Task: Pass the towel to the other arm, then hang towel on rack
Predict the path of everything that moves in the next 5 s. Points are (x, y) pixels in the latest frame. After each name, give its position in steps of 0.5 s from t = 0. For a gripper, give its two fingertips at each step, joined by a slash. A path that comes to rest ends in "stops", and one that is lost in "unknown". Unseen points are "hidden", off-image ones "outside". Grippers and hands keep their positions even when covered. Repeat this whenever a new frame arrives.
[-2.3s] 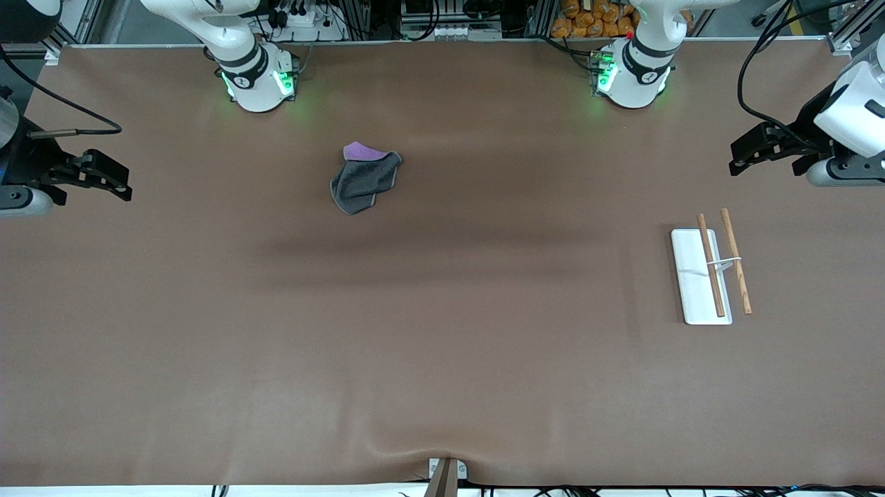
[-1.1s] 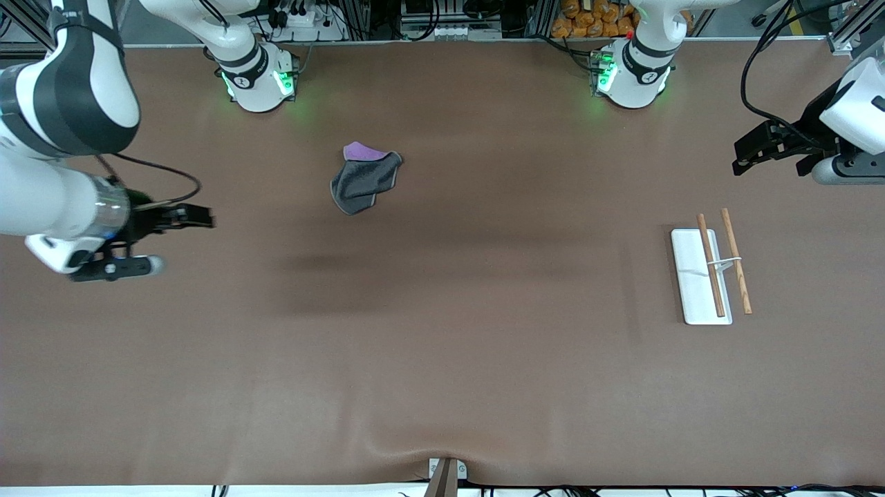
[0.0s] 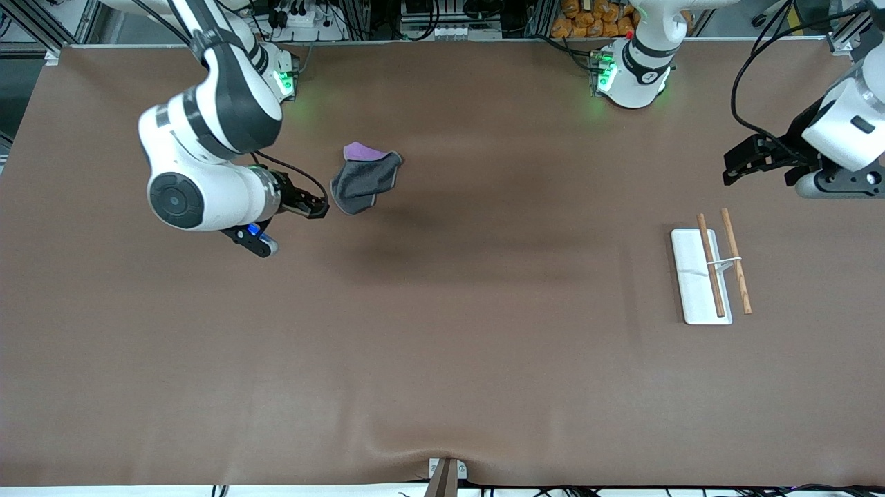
purple and grey towel: (365, 177) (365, 177) (365, 177) (365, 177) (365, 177) (365, 177) (365, 177) (368, 172) (390, 192) (416, 216) (457, 251)
robot's left gripper: (727, 181)/(783, 181) (720, 189)/(774, 189) (710, 203)/(762, 203) (707, 211)/(757, 211) (707, 214)/(757, 213) (708, 215)/(757, 214) (707, 218)/(756, 216) (707, 218)/(756, 217) (707, 219)/(756, 218) (682, 221)/(733, 221) (629, 252)/(671, 243)
robot's right gripper: (287, 177)/(323, 200) (305, 181)/(335, 204) (319, 180)/(345, 204) (320, 192)/(342, 216) (322, 200)/(341, 222) (331, 197)/(348, 215) (336, 198)/(349, 210) (341, 195)/(342, 196) (339, 188)/(340, 189) (383, 197)/(384, 198) (460, 246)/(460, 248)

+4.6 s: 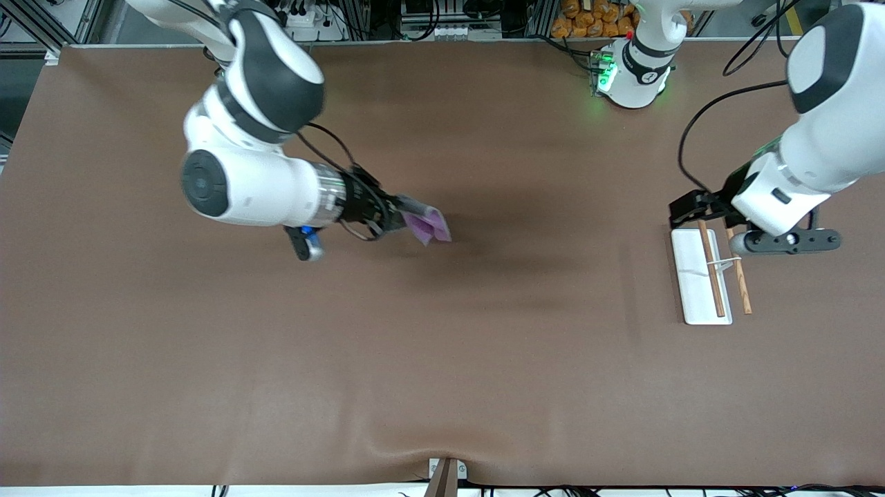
purple and grey towel: (420, 221) (465, 257) (506, 291) (511, 291) (517, 291) (517, 291) (518, 290) (546, 293) (623, 302) (662, 284) (702, 265)
robot's left gripper: (673, 225)/(723, 223) (623, 261)/(663, 250) (603, 302)/(633, 283) (563, 305)/(588, 280) (540, 312)/(558, 277) (528, 308)/(538, 278) (533, 298)/(534, 294) (547, 299)/(547, 298) (631, 283)/(631, 282) (695, 273)/(695, 273) (744, 247)/(745, 246)
robot's right gripper: (398, 203)/(399, 205) (464, 254)/(464, 255) (504, 270)/(504, 271) (511, 270)/(511, 272) (511, 270)/(511, 272) (511, 269)/(511, 270) (511, 269)/(511, 270) (508, 263)/(508, 267) (471, 243)/(477, 283) (416, 232)/(429, 275) (329, 209)/(365, 239)

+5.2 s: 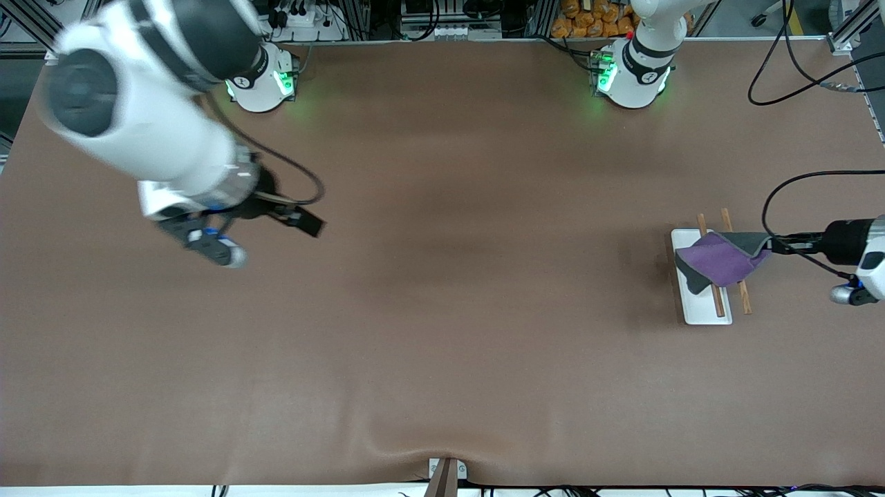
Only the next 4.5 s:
robot's left gripper: (758, 243)/(758, 243) (781, 245)/(782, 245) (785, 250)/(793, 250) (796, 251)/(818, 256) (810, 262)/(846, 267) (772, 259)/(818, 253) (742, 238)/(802, 235) (739, 199)/(797, 197) (740, 172)/(798, 169) (733, 159)/(791, 156)
robot's right gripper: (275, 207)/(318, 230) (112, 232)/(164, 231) (61, 212)/(121, 201) (71, 183)/(128, 174) (47, 192)/(108, 183) (31, 207)/(95, 198) (30, 207)/(94, 198) (32, 196)/(95, 188) stops

